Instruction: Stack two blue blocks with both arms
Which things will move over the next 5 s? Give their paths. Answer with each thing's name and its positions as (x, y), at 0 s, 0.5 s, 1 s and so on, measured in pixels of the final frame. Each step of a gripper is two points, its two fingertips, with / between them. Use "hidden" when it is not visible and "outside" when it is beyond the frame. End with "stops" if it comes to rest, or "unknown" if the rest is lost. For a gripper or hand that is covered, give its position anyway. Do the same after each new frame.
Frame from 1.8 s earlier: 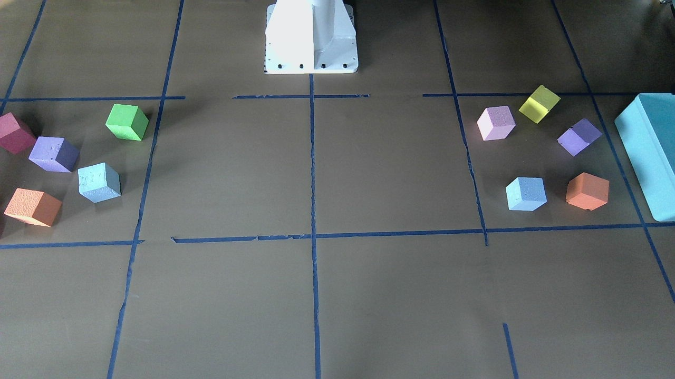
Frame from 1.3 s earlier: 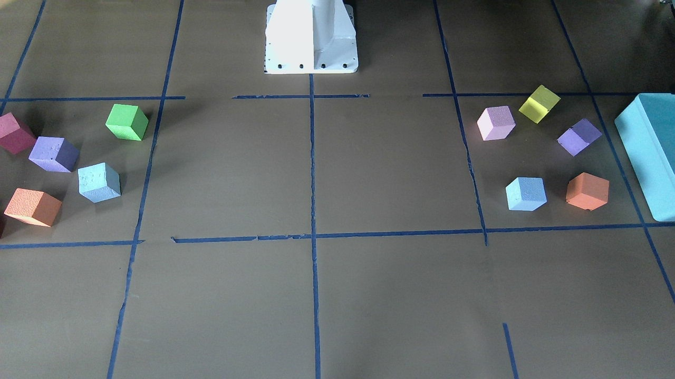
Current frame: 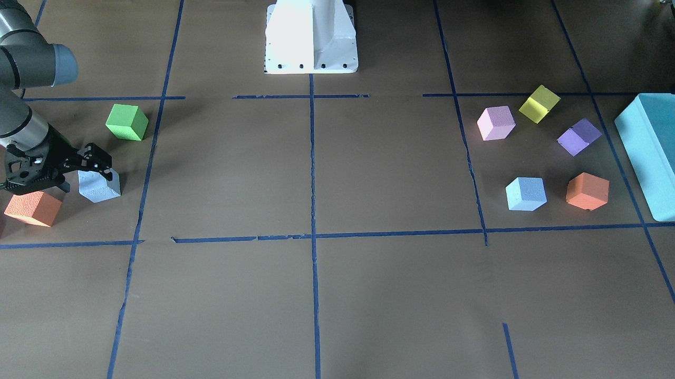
light blue block: (99, 182) (100, 183) (124, 184) (204, 185) (301, 177) (311, 174) (317, 173) stops
robot's left gripper: outside/(673, 92) outside/(673, 92) outside/(673, 92) outside/(673, 92) outside/(673, 92) outside/(673, 92) outside/(674, 93) outside outside (673, 138)/(630, 132) (592, 158)/(553, 155)
robot's right gripper: (110, 180)/(71, 190) (116, 182)/(85, 190) (125, 184)/(102, 190) (221, 186)/(199, 190) (315, 181)/(294, 180) (328, 176)/(308, 175) (333, 179)/(295, 178) (246, 213)/(202, 217) (28, 212)/outside outside outside

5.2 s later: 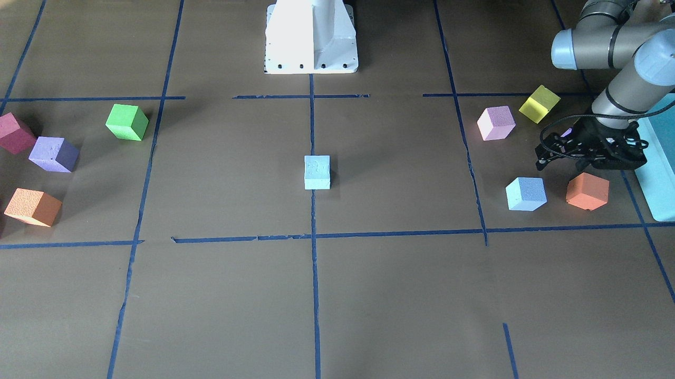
light blue block: (525, 194) (525, 194) (523, 194) (518, 194) (468, 187) (406, 177) (330, 161) (326, 161) (321, 160) stops
robot's left gripper: (577, 169)/(540, 167) (550, 191)/(515, 190) (538, 192)/(503, 191) (532, 195)/(499, 195) (505, 197)/(482, 196) (414, 176)/(390, 173) (338, 162)/(315, 161) (328, 159)/(306, 158) (340, 162)/(302, 160) (386, 170)/(344, 164) (520, 177)/(477, 166)

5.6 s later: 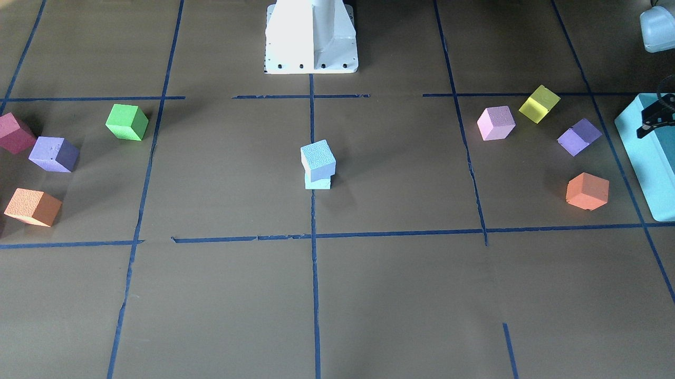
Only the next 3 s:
robot's left gripper: outside/(640, 135) outside/(665, 117) outside stops

